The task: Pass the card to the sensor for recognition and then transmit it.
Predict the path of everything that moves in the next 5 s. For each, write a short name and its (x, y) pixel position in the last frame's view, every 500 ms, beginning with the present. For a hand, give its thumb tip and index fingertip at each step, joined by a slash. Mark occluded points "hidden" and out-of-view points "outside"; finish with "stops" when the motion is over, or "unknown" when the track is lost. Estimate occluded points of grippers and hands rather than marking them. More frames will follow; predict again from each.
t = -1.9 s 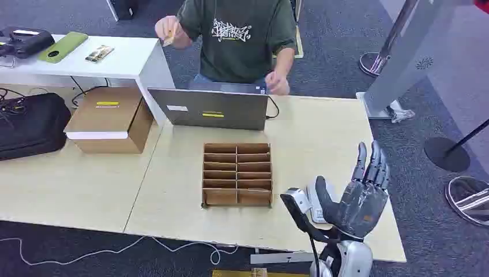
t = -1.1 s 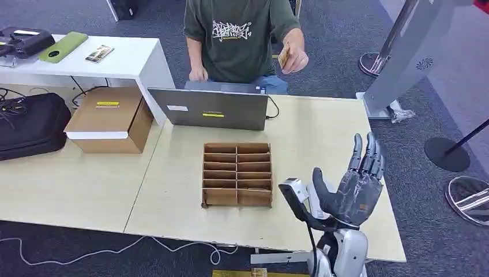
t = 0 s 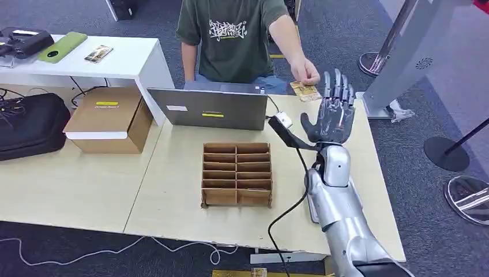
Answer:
gold card: (306, 91) (303, 103) (306, 104) (312, 101) (313, 109) (315, 117) (333, 137) (351, 158) (365, 176) (358, 185) (352, 194)
robot hand: (303, 114)/(326, 73) (300, 116)/(322, 72) (303, 112)/(317, 77) (309, 103)/(313, 95) (313, 113)/(318, 105) (318, 122)/(322, 115) (337, 142)/(342, 135) (356, 162)/(361, 155) (369, 180)/(375, 173) (363, 189)/(368, 182) (357, 198)/(362, 191)
human hand on the right: (303, 80)/(305, 84) (303, 91)/(305, 95) (301, 94)/(305, 98) (301, 96)/(305, 99) (287, 104)/(290, 109) (272, 112)/(274, 119) stops

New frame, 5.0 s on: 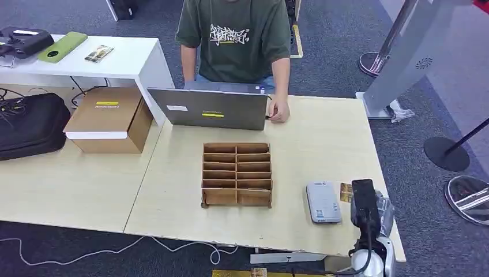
gold card: (352, 194) (342, 193) (334, 190) (329, 186) (338, 177) (354, 164) (349, 137) (324, 101) (295, 69) (289, 66) (271, 56)
robot hand: (357, 198)/(362, 191) (347, 197)/(352, 190) (339, 195)/(344, 188) (335, 191)/(339, 184) (341, 180)/(347, 174) (355, 164)/(364, 159) (347, 138)/(356, 131) (320, 104)/(326, 96) (293, 71)/(296, 61) (287, 68)/(288, 55) (281, 76)/(285, 41)
human hand on the right: (271, 113)/(272, 119) (271, 113)/(272, 119) (270, 113)/(272, 119) (270, 113)/(271, 119) (271, 107)/(273, 113) (274, 96)/(277, 103) (299, 85)/(295, 92) (305, 81)/(302, 90) (290, 66)/(290, 75) (284, 62)/(284, 70) (274, 57)/(268, 58)

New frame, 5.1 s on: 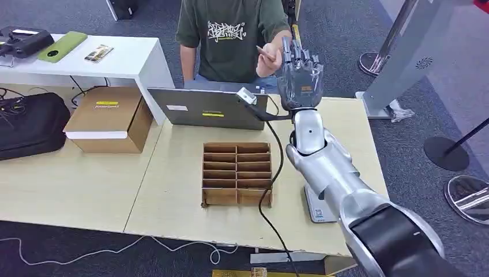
gold card: (267, 54) (146, 48) (124, 54) stops
robot hand: (280, 78)/(285, 38) (276, 86)/(285, 38) (289, 94)/(307, 46) (315, 117)/(341, 75) (335, 141)/(365, 101) (349, 164)/(375, 122) (345, 184)/(366, 139) (314, 197)/(327, 151) (287, 209)/(293, 163) (266, 211)/(270, 165) (253, 209)/(255, 165)
human hand on the right: (271, 56)/(264, 55) (177, 49)/(178, 56) (248, 73)/(251, 80) outside outside outside outside outside outside outside outside

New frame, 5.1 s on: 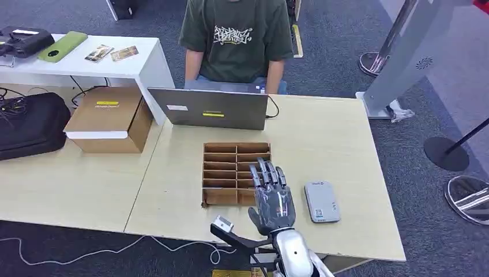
robot hand: (251, 208)/(252, 165) (245, 210)/(245, 168) (245, 213)/(245, 171) (255, 210)/(255, 169) (258, 207)/(261, 166) (261, 203)/(267, 162) (263, 204)/(268, 163) (265, 203)/(269, 162) (267, 200)/(272, 158) (271, 199)/(275, 156) (271, 201)/(276, 160)

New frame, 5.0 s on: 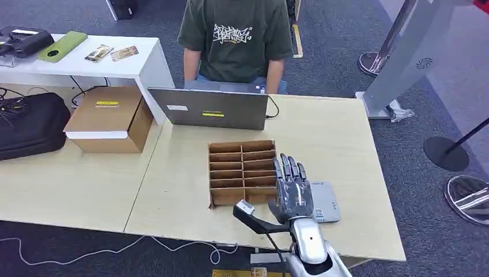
robot hand: (271, 201)/(276, 160) (266, 204)/(269, 163) (264, 202)/(264, 161) (268, 201)/(269, 161) (272, 203)/(274, 161) stops

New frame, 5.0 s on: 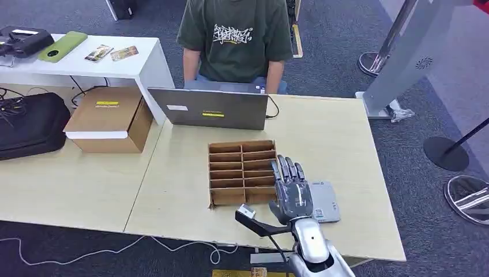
robot hand: (272, 203)/(274, 162) (273, 201)/(274, 162) (275, 195)/(275, 170) (277, 193)/(276, 179) (276, 199)/(278, 172) (276, 204)/(279, 165) (259, 205)/(261, 165) (245, 206)/(246, 165) (240, 207)/(239, 165) (235, 207)/(233, 165) (232, 210)/(229, 168)

